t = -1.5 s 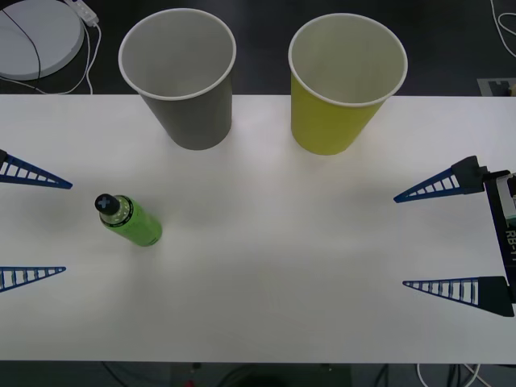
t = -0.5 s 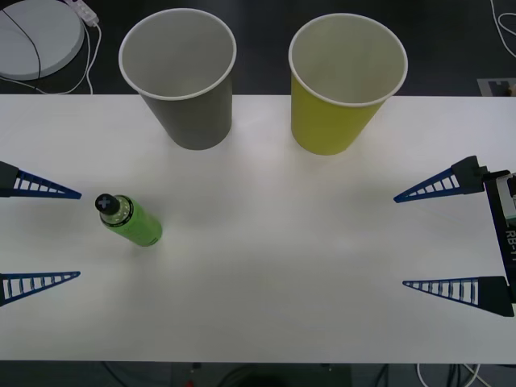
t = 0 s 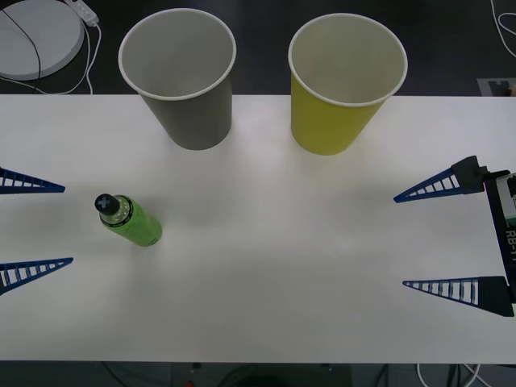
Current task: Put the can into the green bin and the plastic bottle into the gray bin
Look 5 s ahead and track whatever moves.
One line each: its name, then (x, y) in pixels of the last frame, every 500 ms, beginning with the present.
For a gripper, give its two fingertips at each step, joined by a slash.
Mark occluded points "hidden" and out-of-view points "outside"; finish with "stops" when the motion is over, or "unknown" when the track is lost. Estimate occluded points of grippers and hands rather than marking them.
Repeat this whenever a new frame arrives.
robot's left gripper: (71, 258)/(65, 192) (68, 258)/(56, 195) (64, 261)/(45, 203) (78, 264)/(53, 210) (77, 265)/(51, 215) (91, 264)/(63, 218) (114, 258)/(85, 213) (131, 247)/(101, 205) (142, 241)/(112, 200) (153, 233)/(122, 193) (160, 228)/(129, 189)

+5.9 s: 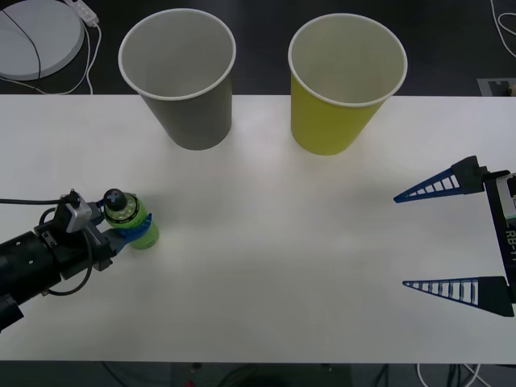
green plastic bottle: (131, 219) (131, 219) (119, 213) (99, 203) (73, 192) (51, 175) (49, 150) (57, 129) (62, 108) (44, 84) (63, 57)
robot's left gripper: (151, 213)/(142, 202) (151, 213)/(142, 202) (147, 210)/(138, 199) (119, 193)/(108, 183) (98, 184)/(87, 174) (78, 167)/(66, 157) (78, 143)/(67, 131) (84, 124)/(74, 111) (100, 108)/(90, 96) (79, 84)/(69, 72) (93, 59)/(84, 47)

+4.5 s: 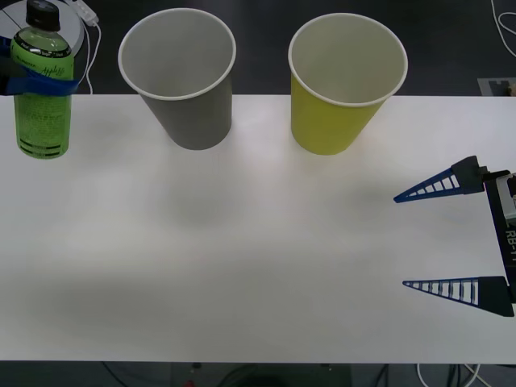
green plastic bottle: (43, 82) (64, 55) (85, 30) (107, 13) (128, 8) (140, 8) (144, 5) (150, 2) (155, 0) (182, 59) (175, 85)
robot's left gripper: (78, 83)/(69, 70) (95, 58)/(86, 45) (117, 32)/(108, 18) (142, 6)/outside (159, 5)/outside (172, 9)/outside (176, 8)/outside (180, 0)/outside outside (196, 8)/outside (196, 10)/outside

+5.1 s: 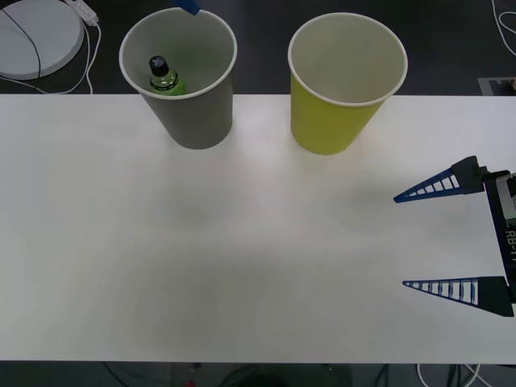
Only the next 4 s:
robot's left gripper: (194, 11)/outside (174, 27)/outside (147, 44)/(122, 3) (129, 68)/(108, 26) (129, 93)/(110, 48) (123, 133)/(108, 79) (106, 180)/(99, 116) (77, 211)/(83, 141) (70, 234)/(78, 161)

